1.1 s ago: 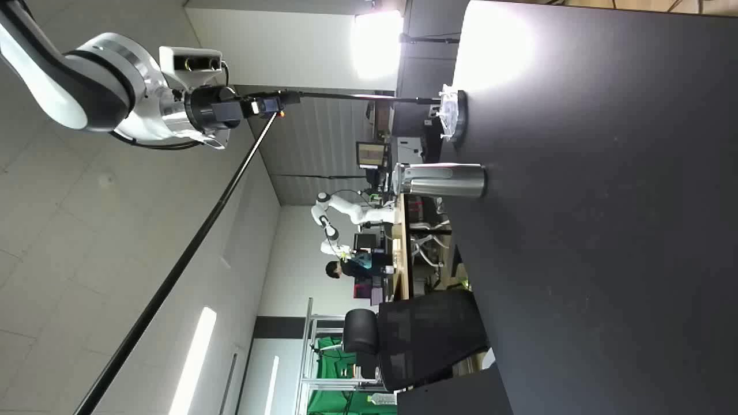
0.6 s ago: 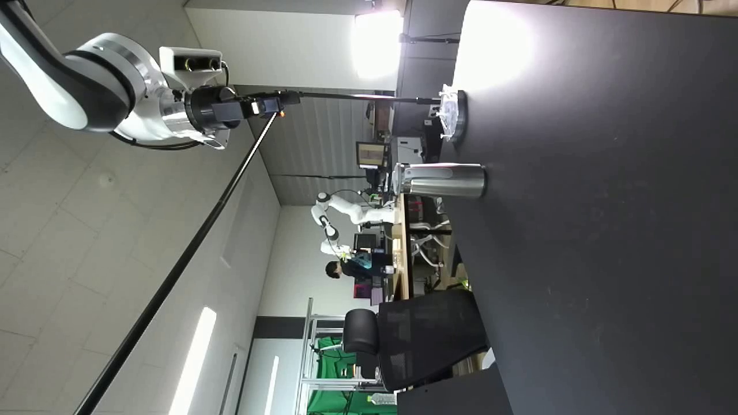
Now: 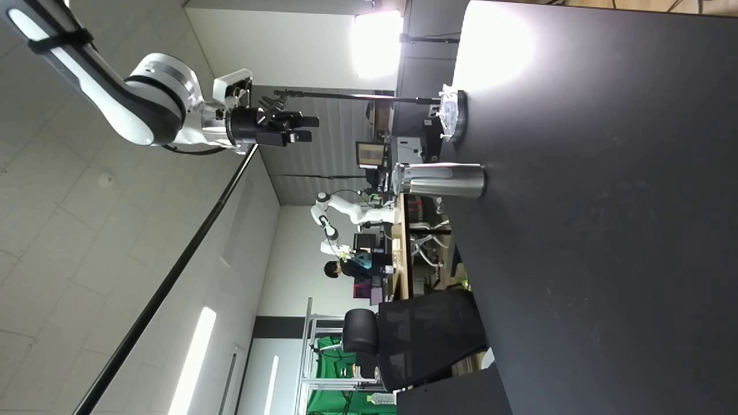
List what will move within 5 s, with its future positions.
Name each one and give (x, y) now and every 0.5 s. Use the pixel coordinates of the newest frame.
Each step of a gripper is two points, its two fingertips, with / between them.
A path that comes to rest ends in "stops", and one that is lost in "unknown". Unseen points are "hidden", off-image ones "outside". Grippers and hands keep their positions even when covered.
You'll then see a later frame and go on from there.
black robot gripper: (318, 122)/(311, 136) (348, 150)/(349, 163) (363, 161)/(363, 168) (375, 171)/(375, 175) (380, 173)/(380, 176) (386, 175)/(386, 178) (391, 183)/(390, 186) (392, 184)/(391, 187) (392, 181)/(390, 185) (392, 178)/(390, 183) (394, 173)/(391, 180)

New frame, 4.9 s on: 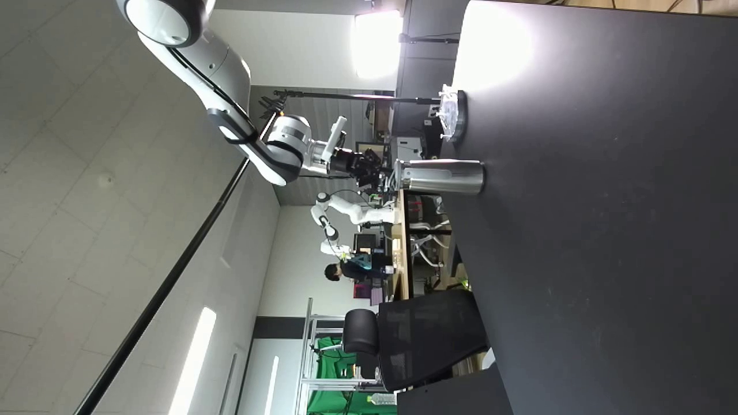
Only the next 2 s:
black robot gripper: (393, 173)/(391, 180) (394, 173)/(391, 180) (381, 178)/(378, 184) (359, 169)/(357, 179) (354, 158)/(353, 174)

